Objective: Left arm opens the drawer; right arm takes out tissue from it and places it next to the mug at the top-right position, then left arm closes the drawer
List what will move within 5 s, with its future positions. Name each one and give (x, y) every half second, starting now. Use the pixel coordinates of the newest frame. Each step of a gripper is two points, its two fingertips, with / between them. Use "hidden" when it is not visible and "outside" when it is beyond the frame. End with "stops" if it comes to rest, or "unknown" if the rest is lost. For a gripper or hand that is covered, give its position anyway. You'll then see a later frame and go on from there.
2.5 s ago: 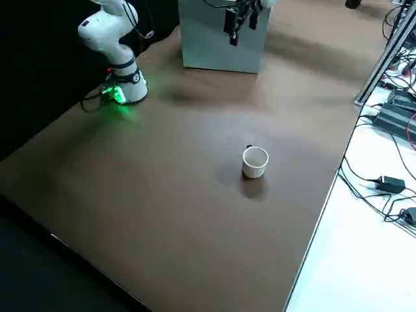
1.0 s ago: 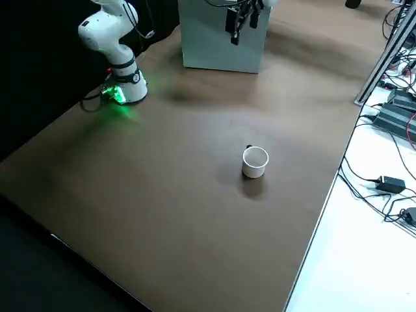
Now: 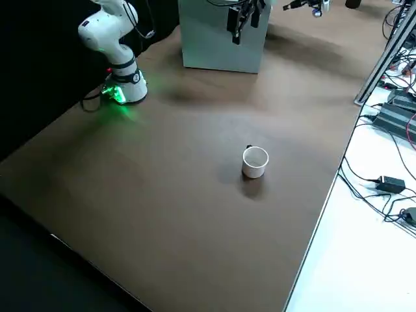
left gripper: (236, 43)/(254, 27) (240, 42)/(257, 26) (243, 42)/(261, 25) (245, 41)/(262, 24) (245, 40)/(262, 23) (246, 39)/(263, 23) (247, 39)/(264, 23) (249, 39)/(266, 23) (251, 38)/(268, 22) stops
right gripper: (283, 9)/(285, 6) (277, 18)/(279, 14) (270, 26)/(273, 22) (268, 27)/(271, 22) (266, 27)/(269, 21) (265, 27)/(267, 20) (264, 27)/(265, 21) (264, 26)/(266, 22) (265, 25)/(266, 22) (270, 24)/(271, 21) (278, 22)/(278, 20)

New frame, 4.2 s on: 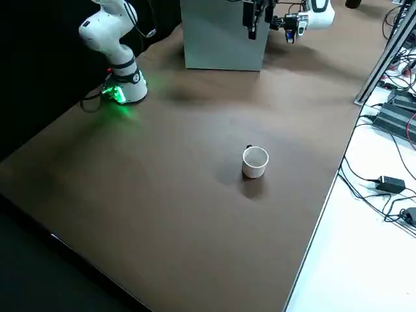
wooden drawer with grey front: hidden hidden (261, 18) (270, 18) (281, 17) (286, 17) stops
left gripper: (252, 38)/(268, 22) (252, 38)/(269, 22) (253, 38)/(269, 22) (255, 36)/(270, 20) (257, 34)/(272, 18) (264, 30)/(278, 14) (276, 23)/(289, 8) (285, 19)/(292, 6) (295, 15)/(296, 5) (302, 11)/(298, 4) (300, 10)/(296, 4)
right gripper: (266, 25)/(266, 22) (273, 23)/(274, 21) (281, 22)/(281, 19) (293, 19)/(293, 16) (306, 16)/(306, 12) (314, 13)/(314, 8) (317, 10)/(316, 5) outside outside outside outside

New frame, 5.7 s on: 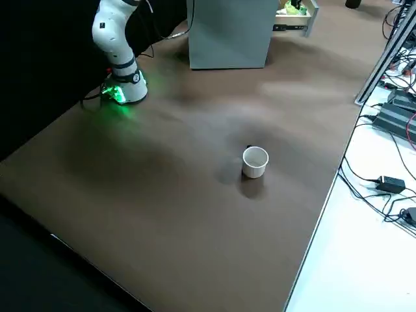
green tissue pack: (294, 10) (294, 10) (294, 10) (294, 10) (294, 10) (294, 11) (294, 11) (294, 11) (294, 10) (296, 7) (298, 3)

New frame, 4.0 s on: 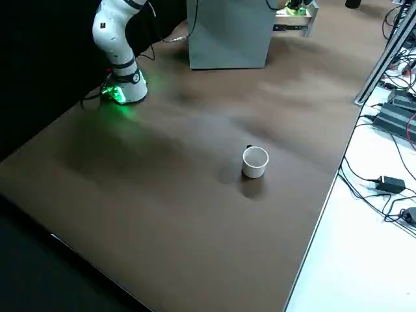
wooden drawer with grey front: (287, 17) (287, 17) (287, 17) (287, 17) (287, 17) (287, 17) (287, 17) (287, 17) (286, 17) (284, 17) (273, 17)
green tissue pack: (294, 10) (296, 7) (298, 3) (300, 0) hidden (313, 3) (300, 42) (288, 80) (279, 106) (272, 125) (272, 133)
left gripper: (292, 10)/(290, 8) outside outside outside outside outside outside (287, 85)/(285, 82) (284, 98)/(282, 95) (278, 117)/(276, 114) (278, 127)/(276, 123)
right gripper: outside outside outside outside outside outside outside outside outside (312, 6)/(311, 2) (301, 10)/(299, 6)

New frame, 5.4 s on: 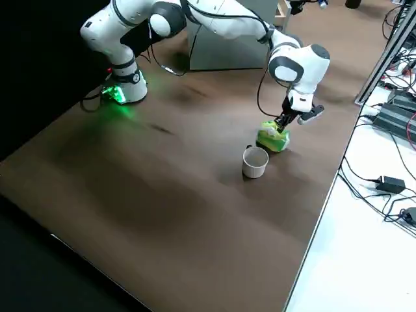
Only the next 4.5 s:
left gripper: (280, 133)/(277, 128) (277, 132)/(275, 125) (282, 121)/(281, 113) (280, 104)/(282, 94) (267, 82)/(274, 68) (254, 60)/(266, 43) (245, 47)/(259, 29) (241, 43)/(254, 25) (236, 38)/(250, 21) (235, 35)/(248, 19)
right gripper: (289, 15)/(288, 10) (278, 17)/(277, 13) (276, 18)/(275, 14) (275, 19)/(274, 16) (275, 21)/(274, 17) (274, 22)/(273, 18) outside outside outside outside

